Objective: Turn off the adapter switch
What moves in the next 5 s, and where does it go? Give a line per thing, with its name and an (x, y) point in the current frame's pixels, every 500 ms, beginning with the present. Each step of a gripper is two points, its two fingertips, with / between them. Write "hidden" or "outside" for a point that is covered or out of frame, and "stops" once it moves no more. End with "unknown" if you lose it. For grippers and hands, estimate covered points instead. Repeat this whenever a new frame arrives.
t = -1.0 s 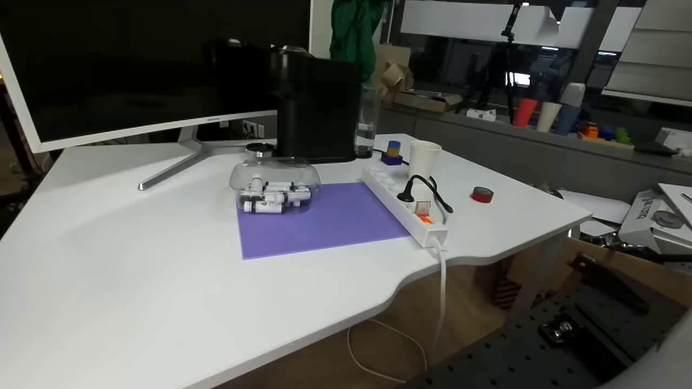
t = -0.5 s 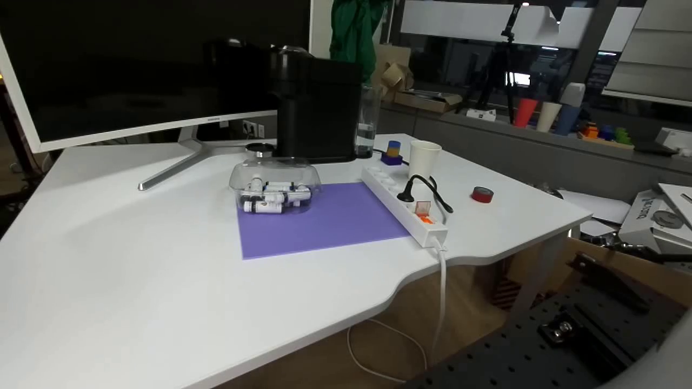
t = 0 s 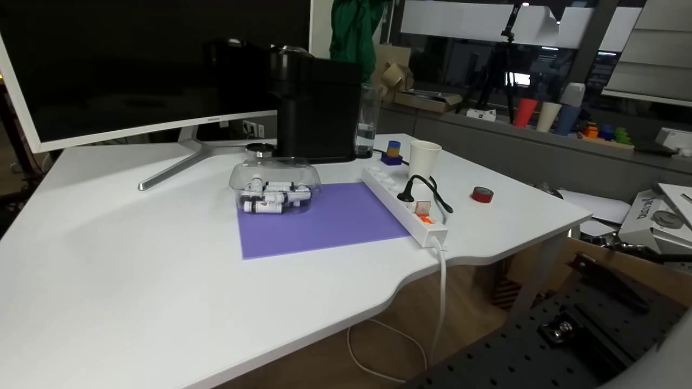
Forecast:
black robot gripper: outside outside (390, 148)/(438, 155) (422, 170)/(447, 174) (435, 174)/(440, 175) (436, 179)/(441, 180) (430, 199)/(435, 200) (429, 216)/(433, 217) (425, 220)/(430, 221) (423, 220)/(428, 221) (421, 215)/(427, 216)

